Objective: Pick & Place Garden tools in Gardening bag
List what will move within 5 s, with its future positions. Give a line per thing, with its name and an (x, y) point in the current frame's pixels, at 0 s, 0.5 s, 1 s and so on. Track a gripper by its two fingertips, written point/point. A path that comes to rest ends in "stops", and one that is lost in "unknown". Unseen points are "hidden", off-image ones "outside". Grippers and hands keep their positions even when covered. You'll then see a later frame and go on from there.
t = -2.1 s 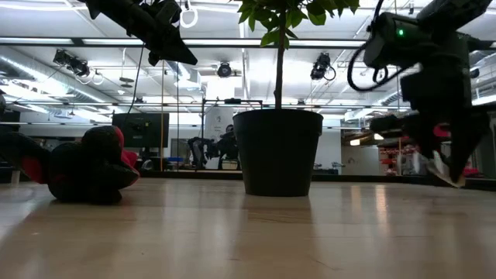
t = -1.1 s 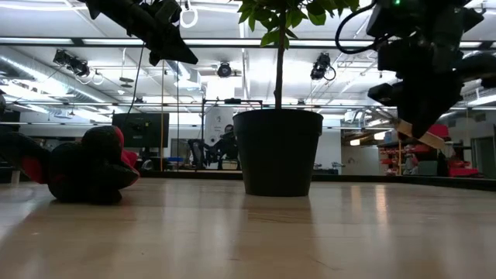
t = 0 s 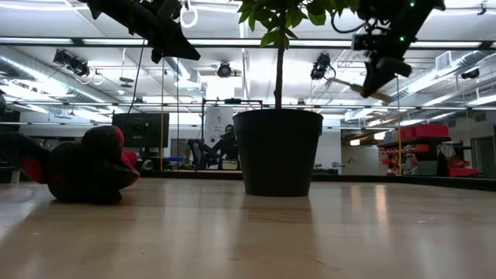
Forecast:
small hand rake with wooden handle: (359, 89) (347, 59) (322, 27) (304, 15) hidden hidden hidden hidden hidden hidden hidden
robot's left gripper: (199, 58)/(199, 58) (199, 58)/(199, 57) (202, 52)/(202, 52) (204, 47)/(204, 46) (206, 41)/(206, 41) (210, 21)/(210, 21) (218, 14)/(222, 17) (228, 11)/(230, 24) (236, 2)/(240, 19) (244, 1)/(249, 21) outside/(253, 10)
robot's right gripper: (366, 97)/(365, 96) (346, 65)/(347, 64) (320, 27)/(322, 28) (295, 14)/(297, 17) (282, 22)/(284, 25) (274, 8)/(275, 13) (274, 4)/(274, 10) (272, 7)/(273, 13) (268, 9)/(269, 15) stops

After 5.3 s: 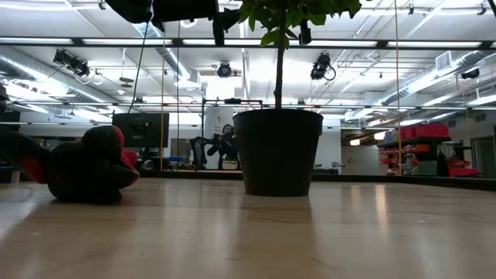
robot's left gripper: outside/(254, 9) outside/(270, 12) outside/(279, 15) outside/(280, 18) outside/(282, 14) outside/(283, 12) outside/(282, 9) outside/(283, 6) outside/(283, 7) (282, 2)/(283, 9) (282, 5)/(283, 12)
robot's right gripper: (268, 8)/(268, 14) (268, 8)/(268, 14) (268, 9)/(268, 15) (267, 8)/(268, 14) (264, 6)/(265, 12) (264, 7)/(265, 13) (264, 7)/(265, 13) (264, 8)/(265, 14) (264, 8)/(266, 17) (263, 5)/(267, 22) (268, 16)/(273, 32)

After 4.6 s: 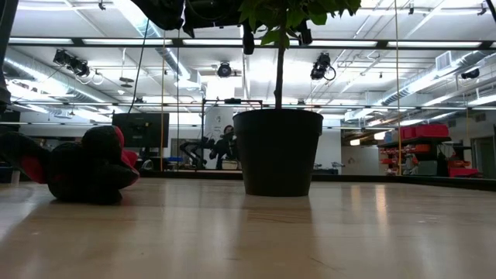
small hand rake with wooden handle: hidden hidden hidden (259, 41) (259, 40) (254, 43) (243, 52) (234, 61) (230, 66) (230, 68) (231, 70)
robot's left gripper: (282, 2)/(283, 9) (282, 7)/(283, 13) (281, 11)/(281, 18) (274, 21)/(275, 26) (274, 28)/(274, 33) (269, 26)/(269, 31) (261, 40)/(260, 44) (251, 49)/(250, 53) (244, 52)/(243, 55) stops
robot's right gripper: (264, 6)/(267, 24) (269, 17)/(274, 34) (275, 14)/(279, 30) (280, 3)/(282, 20) (280, 3)/(282, 20) (280, 3)/(282, 20) (280, 3)/(282, 20) (280, 3)/(282, 20) (280, 4)/(282, 21) (280, 3)/(281, 14) (282, 8)/(283, 10)

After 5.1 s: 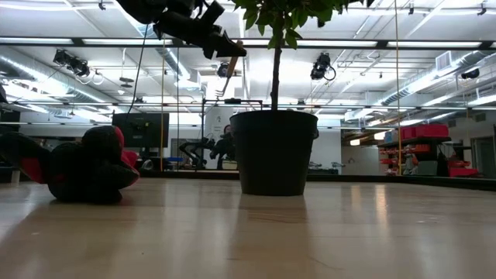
small hand rake with wooden handle: (231, 71) (231, 71) (246, 80) (261, 83) (275, 90) (285, 98) (288, 122) hidden hidden hidden hidden
robot's left gripper: (246, 52)/(246, 53) (246, 52)/(246, 52) (259, 61)/(260, 61) (271, 64)/(272, 63) (288, 71)/(288, 70) (297, 78)/(298, 78) (297, 78)/(298, 78) (297, 78)/(300, 77) (286, 64)/(290, 62) (265, 58)/(268, 54) (247, 38)/(250, 33)
robot's right gripper: (285, 6)/(286, 7) outside outside outside outside outside outside outside outside outside outside

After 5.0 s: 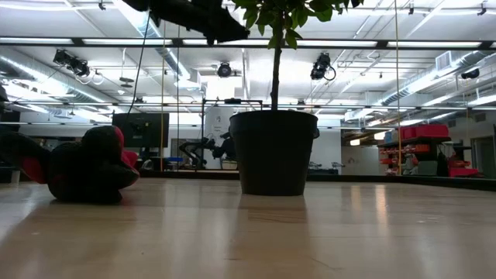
robot's left gripper: (247, 38)/(250, 33) (216, 36)/(220, 30) (188, 62)/(193, 56) (147, 83)/(158, 81) (136, 86)/(147, 84) (119, 113)/(140, 112) (110, 134)/(133, 133) (105, 150)/(129, 151) (103, 167)/(127, 169) stops
robot's right gripper: outside outside outside/(319, 3) stops

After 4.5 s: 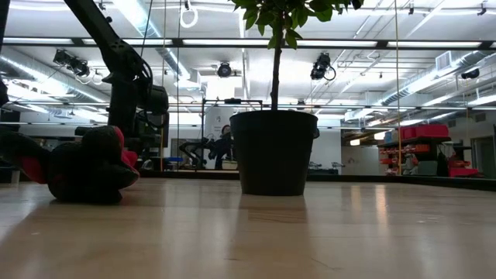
robot's left gripper: (102, 170)/(126, 172) (104, 169)/(128, 172) (104, 169)/(128, 172) (106, 169)/(128, 172) (100, 168)/(126, 171) (97, 161)/(123, 165) (96, 176)/(123, 177) (96, 178)/(119, 179) (99, 178)/(115, 179) (101, 178)/(112, 179) (102, 178)/(111, 179)
robot's right gripper: outside/(319, 4) outside/(319, 4) (314, 4)/(317, 12) (311, 8)/(314, 17) (308, 3)/(311, 11) stops

